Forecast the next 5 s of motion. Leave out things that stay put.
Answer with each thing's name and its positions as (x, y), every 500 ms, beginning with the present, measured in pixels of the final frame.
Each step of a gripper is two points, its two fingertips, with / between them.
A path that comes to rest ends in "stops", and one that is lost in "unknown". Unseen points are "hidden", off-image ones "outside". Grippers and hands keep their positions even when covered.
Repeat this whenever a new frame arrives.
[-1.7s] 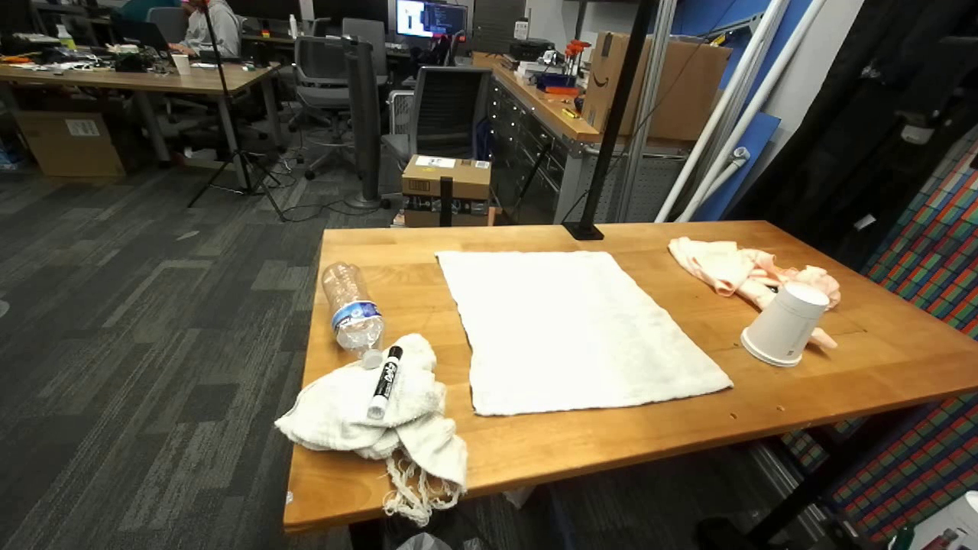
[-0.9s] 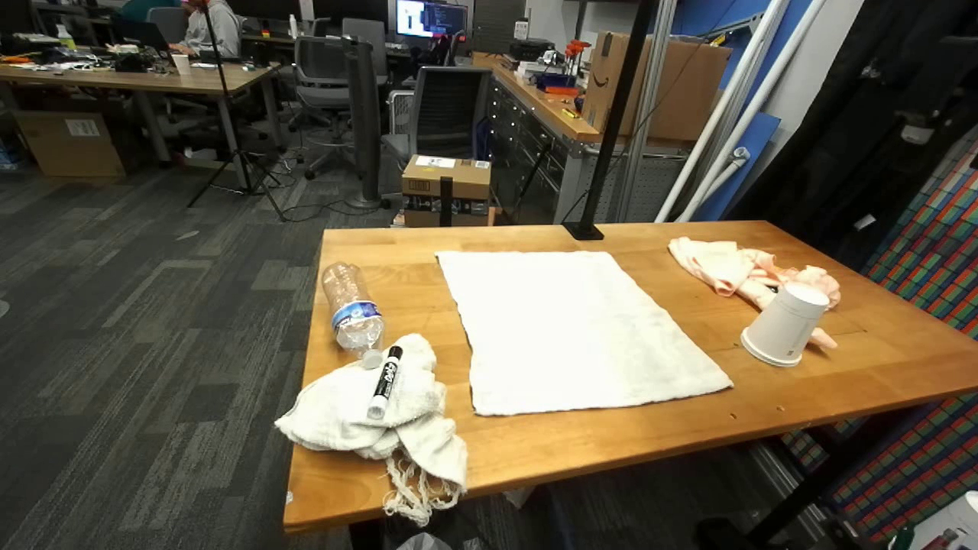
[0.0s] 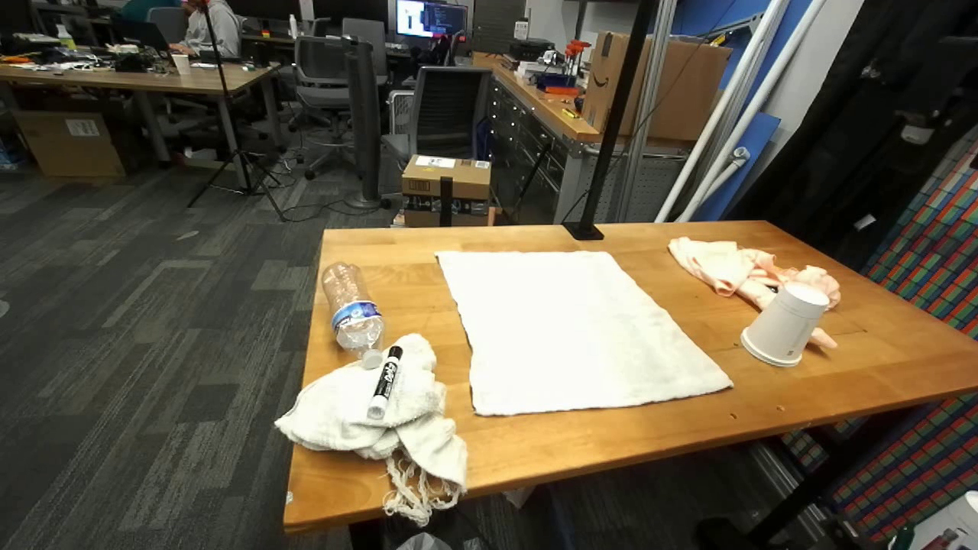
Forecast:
gripper: outside/(911, 170) outside/(911, 170) outside/(911, 170) outside/(911, 170) (891, 181)/(829, 183) (807, 229)/(755, 240) (791, 264)/(741, 287) (781, 276)/(728, 296) (768, 306)/(716, 322) (746, 317)/(697, 331) (749, 323)/(700, 334)

